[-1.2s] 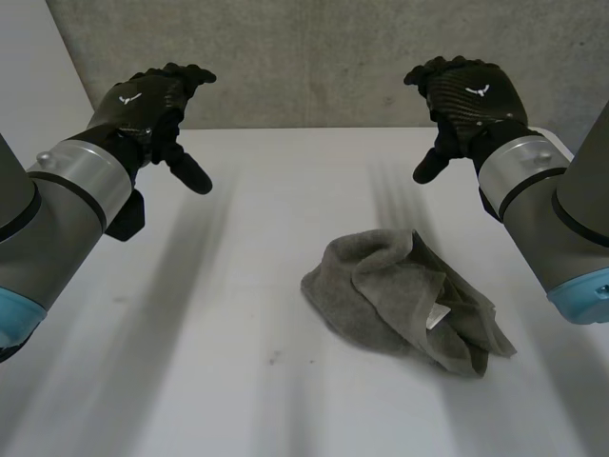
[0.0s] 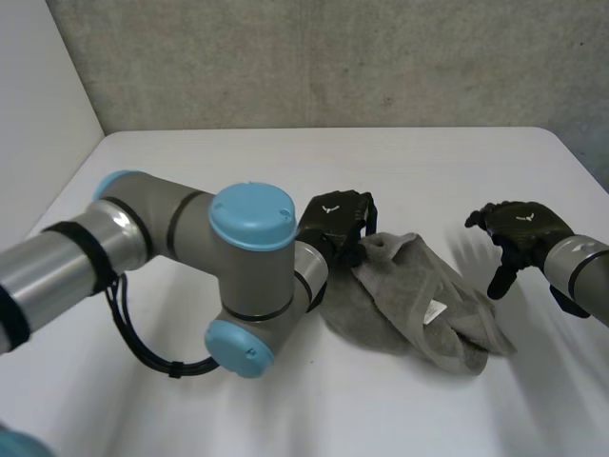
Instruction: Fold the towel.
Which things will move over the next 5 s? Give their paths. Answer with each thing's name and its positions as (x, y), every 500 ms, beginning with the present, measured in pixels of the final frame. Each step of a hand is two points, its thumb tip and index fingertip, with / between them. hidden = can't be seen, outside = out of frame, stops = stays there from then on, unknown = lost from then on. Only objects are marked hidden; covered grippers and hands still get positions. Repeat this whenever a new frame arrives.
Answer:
gray towel: (406, 299) (410, 266) (436, 181) (430, 203) (430, 206) (377, 220) (357, 263) (334, 116) (321, 144) (312, 228) (312, 235)
left robot hand: (360, 258)/(370, 237) (306, 206)/(317, 183) (226, 72)/(236, 48) (289, 243)/(306, 156) (310, 250)/(320, 205) (221, 187)/(227, 168) (196, 257)/(205, 237) outside outside (142, 242)/(149, 225) (130, 244)/(138, 227)
right robot hand: (494, 293)/(468, 224) (446, 233)/(425, 179) (459, 84)/(450, 57) (448, 125)/(434, 99) (466, 112)/(450, 85) (476, 159)/(463, 136) (445, 246)/(434, 229) (467, 79)/(461, 56) (457, 159)/(446, 111) (435, 315)/(418, 240) (451, 309)/(428, 260)

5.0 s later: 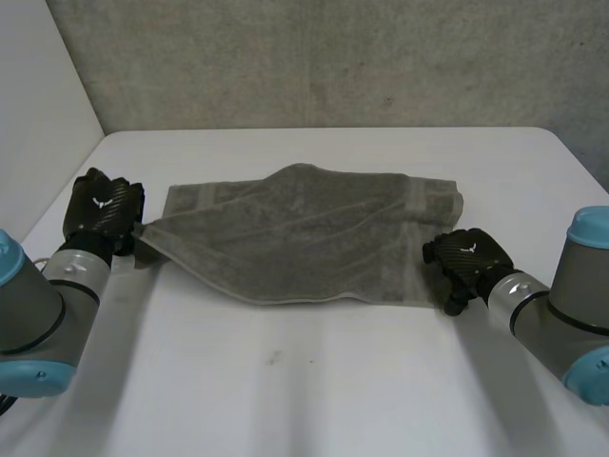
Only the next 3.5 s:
right robot hand: (451, 309)/(428, 260) (461, 284)/(443, 248) (471, 258)/(459, 237) (471, 303)/(451, 266) (468, 303)/(451, 270) (464, 291)/(453, 269) (468, 294)/(452, 265) (461, 304)/(446, 274)

